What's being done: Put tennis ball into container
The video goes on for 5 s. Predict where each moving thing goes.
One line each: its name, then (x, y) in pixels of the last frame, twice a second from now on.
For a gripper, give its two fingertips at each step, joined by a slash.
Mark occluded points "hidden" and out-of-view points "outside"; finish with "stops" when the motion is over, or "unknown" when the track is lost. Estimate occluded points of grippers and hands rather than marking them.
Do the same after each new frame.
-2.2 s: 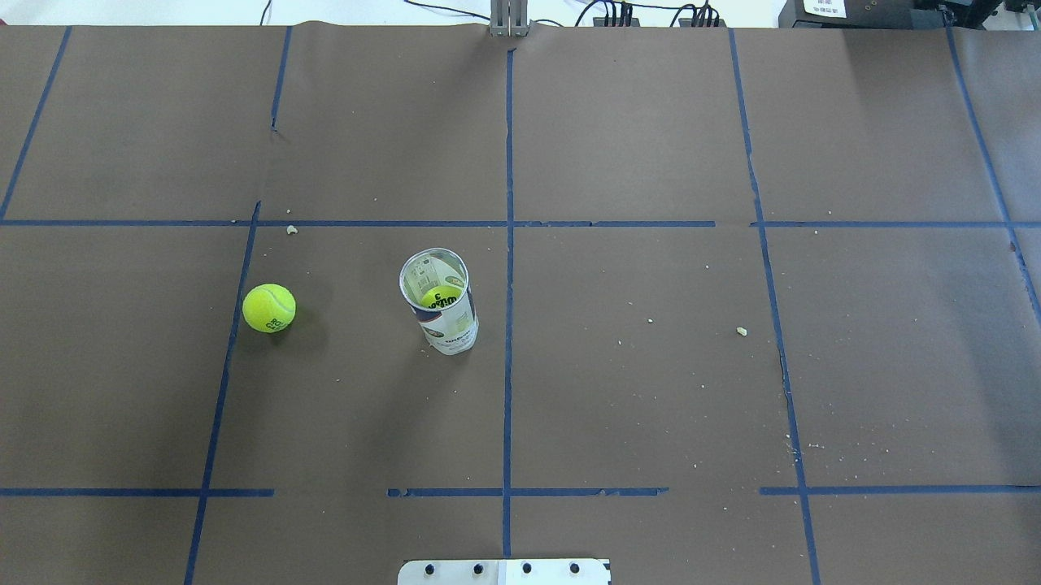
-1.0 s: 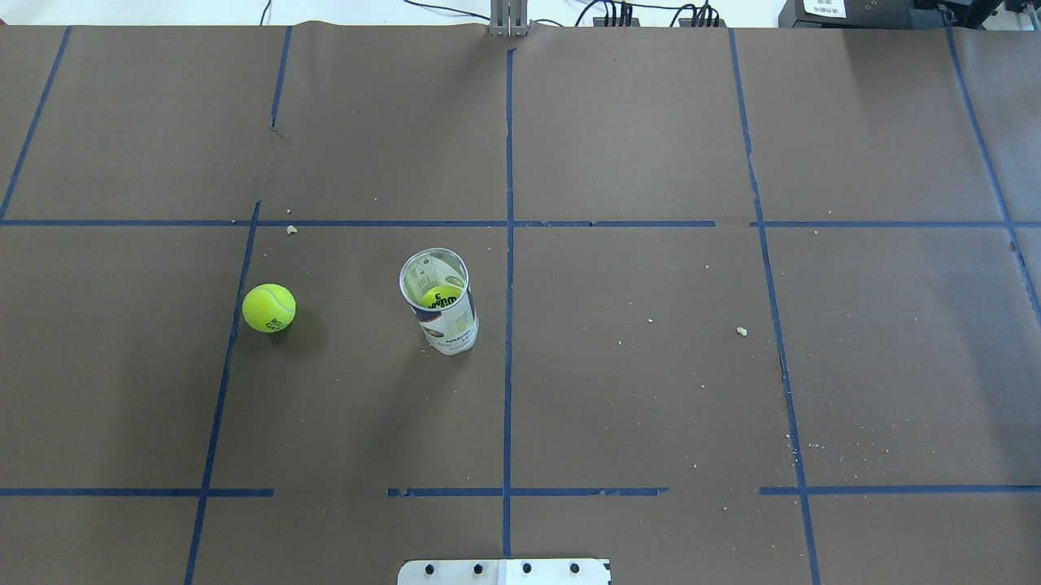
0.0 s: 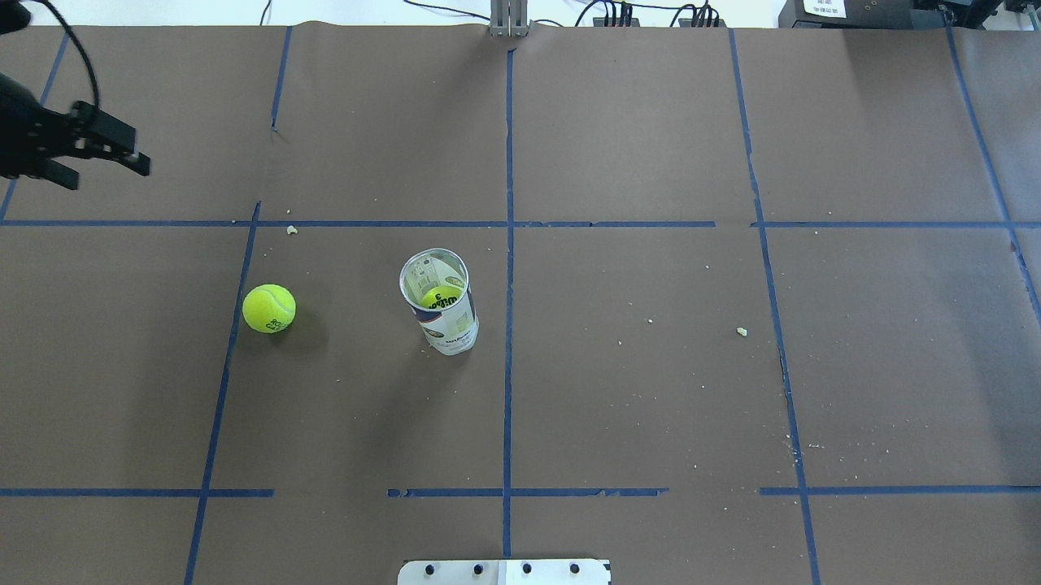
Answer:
yellow tennis ball: (268, 309) (268, 309) (268, 309) (268, 309) (268, 309) (268, 309) (273, 307) (259, 263) (244, 216) (283, 224) (342, 246)
robot's left gripper: (79, 180)/(146, 170) (200, 237)/(267, 230) (214, 266)/(277, 260) (226, 291)/(287, 286) (235, 305)/(295, 301) (240, 312)/(298, 308) (256, 311)/(298, 309) (234, 269)/(280, 265) (220, 212)/(274, 202) (263, 234)/(318, 220) (319, 262)/(374, 246)

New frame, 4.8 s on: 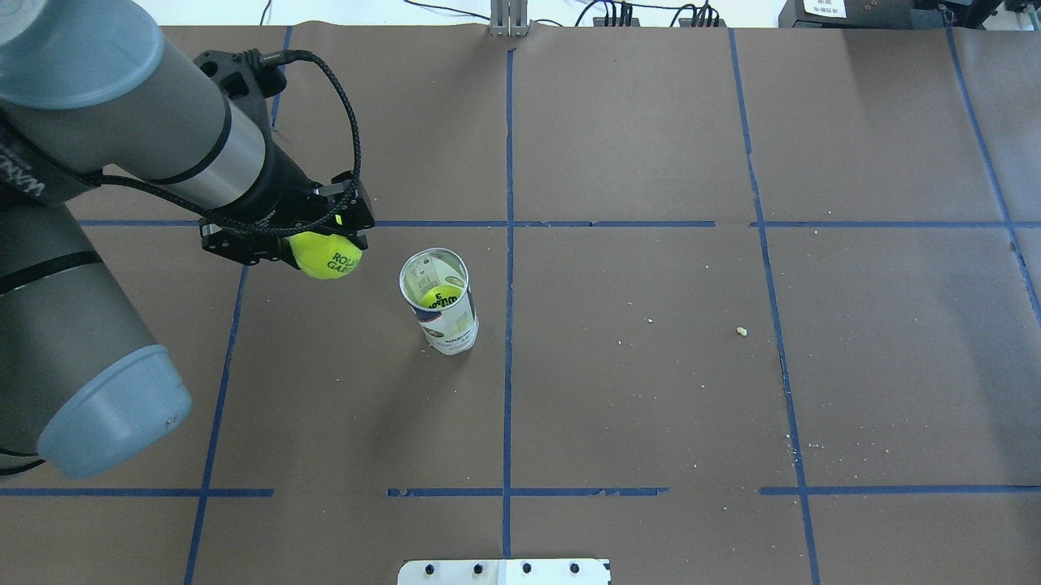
yellow tennis ball: (325, 245) (378, 247) (411, 244) (427, 266) (431, 276) (434, 285) stops
robot's left gripper: (303, 259)/(359, 243) (353, 263)/(408, 245) (398, 260)/(452, 241) (406, 278)/(459, 260) (403, 282)/(456, 265) (392, 282)/(463, 260) (347, 269)/(427, 251) (157, 163)/(237, 167) outside outside outside

